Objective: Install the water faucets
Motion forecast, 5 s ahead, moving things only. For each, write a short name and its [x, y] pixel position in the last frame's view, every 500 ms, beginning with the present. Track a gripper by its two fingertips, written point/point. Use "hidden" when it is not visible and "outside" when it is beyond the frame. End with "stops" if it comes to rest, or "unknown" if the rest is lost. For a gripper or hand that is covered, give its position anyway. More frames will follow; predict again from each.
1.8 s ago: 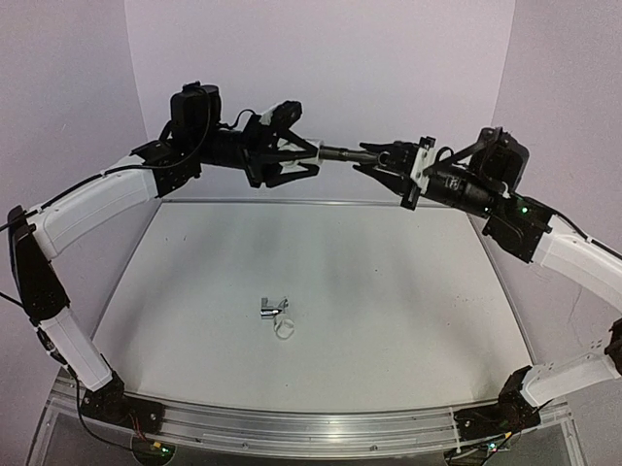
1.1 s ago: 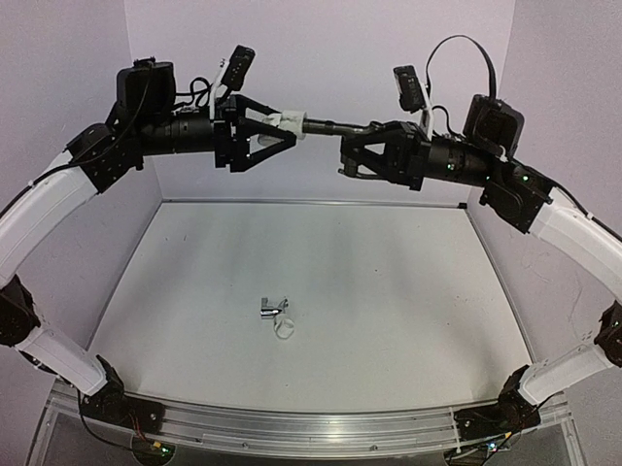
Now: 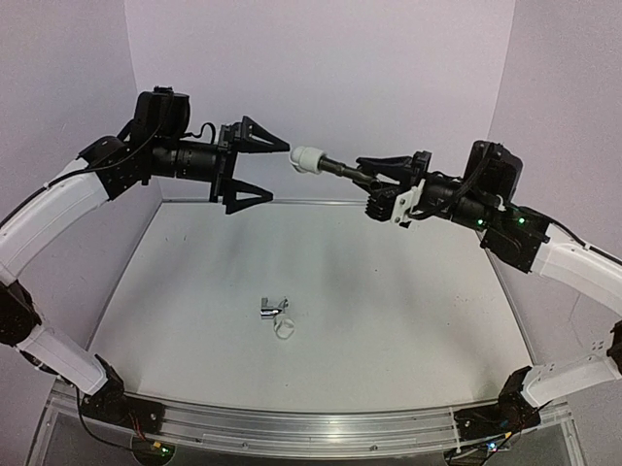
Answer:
dark metal lever faucet: [357, 176] [344, 167] [331, 159] [328, 137] [321, 127] [334, 129] [339, 150] [332, 179] [317, 168] [316, 128] [320, 121]
white plastic elbow fitting: [306, 159] [297, 149] [288, 139] [286, 102] [274, 81] [286, 94] [292, 127] [286, 162] [274, 152] [272, 98] [269, 85]
left gripper: [290, 148]/[273, 197] [295, 136]/[282, 174] [300, 125]/[291, 151] [301, 93]/[291, 117] [294, 78]/[297, 83] [280, 91]/[275, 109] [281, 117]/[266, 152] [294, 145]/[274, 185] [293, 133]/[282, 158] [290, 77]/[292, 91] [286, 64]/[286, 72]
right gripper: [357, 159]/[353, 181] [344, 152]/[339, 173] [332, 144]/[325, 166] [327, 128]/[317, 143] [317, 121]/[310, 131] [334, 121]/[325, 136] [341, 139]/[336, 159] [331, 165]/[334, 185] [317, 154]/[313, 175] [315, 121]/[304, 136] [316, 113]/[307, 124]

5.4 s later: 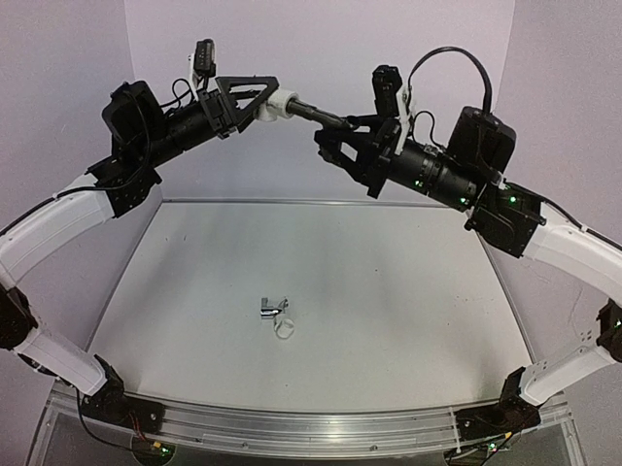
dark metal lever faucet: [329, 128] [333, 140] [321, 171] [311, 171] [309, 149] [315, 126] [315, 129] [333, 162] [328, 193] [317, 197] [311, 189]
white plastic elbow fitting: [276, 104] [294, 116] [283, 148] [272, 150] [270, 123] [265, 89] [267, 98] [295, 135] [290, 173] [281, 180] [280, 171]
left gripper: [278, 82]/[270, 94] [274, 116]/[261, 150] [282, 127]/[268, 163] [289, 125]/[278, 152] [285, 94]/[286, 110] [280, 54]/[288, 62] [285, 64]/[278, 80] [237, 105]/[218, 145] [270, 155]/[246, 196] [290, 164]/[271, 195] [297, 158]/[283, 182]
right gripper: [328, 120]/[315, 135] [338, 129]/[328, 150] [323, 158]/[320, 178] [313, 158]/[310, 178] [312, 139]/[303, 157] [312, 118]/[300, 131] [315, 120]/[303, 140] [334, 151]/[329, 171] [325, 182]/[329, 200] [313, 188]/[317, 206] [308, 179]/[309, 199]

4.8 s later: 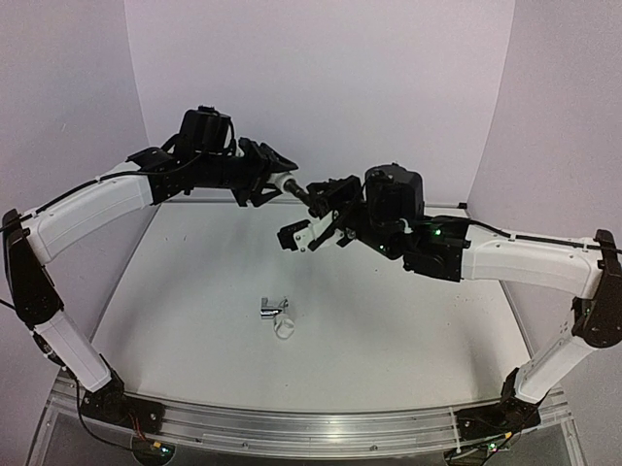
dark metal lever faucet: [311, 196] [310, 174] [316, 115] [322, 114] [365, 124] [360, 172] [348, 170] [337, 167] [333, 170] [342, 161] [356, 166]
white plastic elbow fitting: [279, 180] [283, 153] [292, 94] [288, 88] [314, 103] [291, 169] [277, 171] [268, 167] [266, 171] [281, 161] [300, 158]
left gripper: [298, 167]/[283, 191] [294, 141]/[283, 164] [299, 76]/[295, 104] [294, 81]/[291, 110] [268, 109]/[264, 139] [278, 168]/[270, 196] [280, 167]/[270, 187] [273, 174]/[267, 175] [268, 181]/[260, 167] [248, 156]/[239, 155] [262, 151]/[253, 185]
right gripper: [307, 186]/[310, 206] [309, 163]/[306, 184] [315, 109]/[304, 126] [321, 107]/[309, 122] [365, 117]/[354, 133] [359, 162]/[354, 181] [344, 163]/[340, 174] [330, 164]/[326, 171] [324, 167]/[321, 173] [338, 156]/[334, 164] [351, 157]/[350, 177]

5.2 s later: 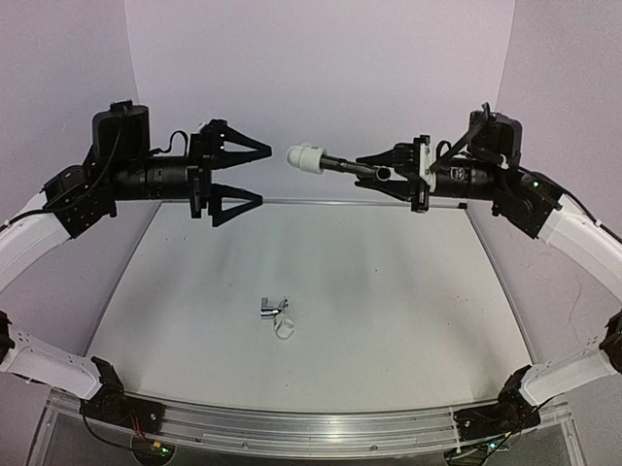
dark metal lever faucet: [362, 170] [367, 178] [366, 191] [364, 196] [364, 196] [364, 196] [359, 186] [349, 170] [344, 160] [342, 177] [347, 179]
white plastic elbow fitting: [306, 158] [310, 158] [305, 181] [302, 189] [302, 188] [302, 188] [295, 174] [285, 152] [281, 145] [280, 164] [284, 167]
left gripper: [271, 151]/[262, 200] [306, 171]/[300, 215] [310, 162]/[307, 202] [318, 166]/[311, 202] [320, 163]/[310, 202] [321, 171]/[318, 204] [317, 167]/[313, 184] [307, 152]/[302, 152] [302, 143]/[297, 147] [301, 155]/[297, 173] [304, 152]/[301, 180]
right gripper: [356, 159]/[355, 183] [364, 163]/[363, 187] [360, 176]/[360, 201] [359, 179]/[359, 205] [359, 179]/[359, 204] [358, 179]/[358, 204] [351, 175]/[352, 195] [340, 166]/[343, 178] [344, 156]/[352, 177] [394, 143]/[389, 205] [389, 166]/[387, 233]

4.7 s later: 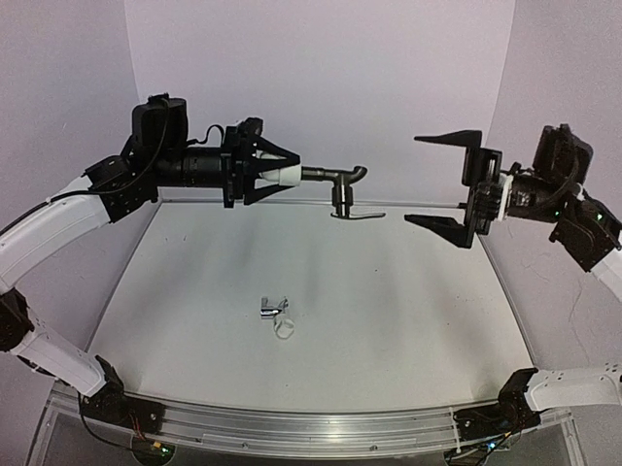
dark metal lever faucet: [341, 184] [349, 175] [350, 175] [349, 181] [347, 184] [345, 190] [344, 191] [343, 191] [346, 178] [351, 182] [355, 190]
white plastic elbow fitting: [280, 171] [285, 163] [287, 164] [288, 176] [287, 188] [286, 196] [285, 197] [284, 197] [283, 184] [289, 188] [295, 194]
left gripper: [300, 159]/[296, 183] [304, 149]/[302, 176] [306, 150]/[303, 177] [307, 162]/[304, 188] [307, 175]/[303, 200] [306, 184]/[301, 208] [305, 184]/[300, 210] [304, 184]/[299, 210] [303, 171]/[301, 199] [309, 174]/[306, 203] [315, 179]/[311, 209]
right gripper: [414, 138]/[404, 217] [376, 166]/[373, 232] [354, 157]/[347, 222] [356, 128]/[339, 196] [362, 98]/[337, 171] [354, 97]/[331, 169] [356, 99]/[337, 168] [360, 102]/[344, 169] [397, 129]/[382, 202] [378, 153]/[369, 212] [350, 167]/[348, 209]

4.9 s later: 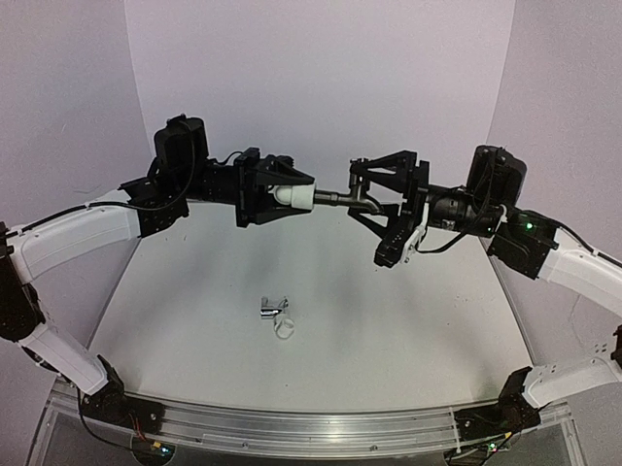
dark metal lever faucet: [355, 190] [356, 190] [358, 186] [350, 168] [344, 160] [342, 166] [338, 167] [335, 169] [339, 172] [346, 176] [349, 175]
white plastic elbow fitting: [294, 194] [296, 192] [300, 182] [291, 162] [284, 155] [281, 157] [279, 152] [276, 152] [281, 155] [289, 160] [293, 160]
left gripper: [315, 180]/[311, 210] [316, 177]/[312, 208] [320, 170]/[317, 198] [309, 152]/[306, 177] [302, 145]/[298, 170] [299, 147]/[296, 172] [297, 143]/[293, 167] [294, 142]/[290, 165] [300, 143]/[296, 170] [307, 146]/[305, 175] [311, 146]/[309, 174]
right gripper: [351, 168]/[348, 212] [347, 166]/[350, 200] [347, 171]/[344, 193] [352, 149]/[344, 192] [358, 134]/[348, 199] [351, 142]/[343, 193] [340, 156]/[332, 183] [340, 146]/[336, 187] [360, 135]/[352, 191] [374, 139]/[364, 203] [365, 143]/[355, 207]

